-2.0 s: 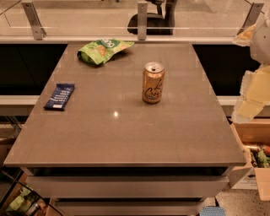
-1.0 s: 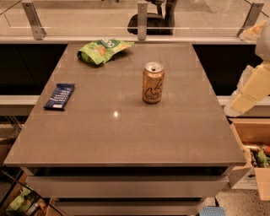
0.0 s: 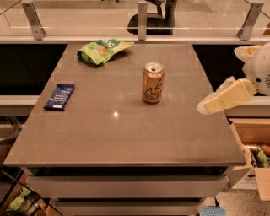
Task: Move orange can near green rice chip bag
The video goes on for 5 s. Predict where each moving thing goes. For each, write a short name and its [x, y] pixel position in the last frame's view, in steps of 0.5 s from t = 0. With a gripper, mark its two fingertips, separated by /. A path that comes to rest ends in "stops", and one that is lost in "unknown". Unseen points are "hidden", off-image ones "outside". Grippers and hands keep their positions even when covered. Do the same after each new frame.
robot gripper: [201, 108]/[236, 51] [192, 109]/[231, 57] [192, 108]/[231, 57] [182, 106]/[221, 61] [171, 104]/[209, 64] [160, 103]/[196, 66] [152, 103]/[186, 68] [145, 104]/[178, 69] [139, 103]/[171, 69] [138, 98]/[165, 68] [139, 92]/[157, 71]

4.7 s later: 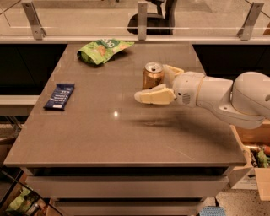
orange soda can: [153, 83] [148, 85] [146, 86] [145, 85] [145, 78] [145, 69] [144, 59] [141, 50] [135, 45] [130, 44] [128, 44]
robot gripper: [138, 97]/[163, 68] [139, 89]/[153, 72] [139, 86]/[149, 73] [138, 85]/[148, 72] [138, 79]/[148, 66] [139, 70]/[148, 57] [138, 59]/[147, 47] [134, 50]/[144, 38] [129, 44]/[138, 33] [124, 42]/[132, 32] [122, 42]/[130, 33]

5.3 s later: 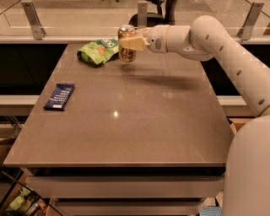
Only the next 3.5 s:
orange soda can: [127, 44] [126, 45] [126, 46] [125, 49] [125, 51] stops
robot gripper: [121, 42]/[129, 33] [120, 43]/[128, 34] [119, 45]/[127, 36] [118, 47]/[127, 39] [118, 50]/[126, 41] [117, 50]/[125, 41] [117, 50]/[125, 41] [116, 53]/[126, 42]

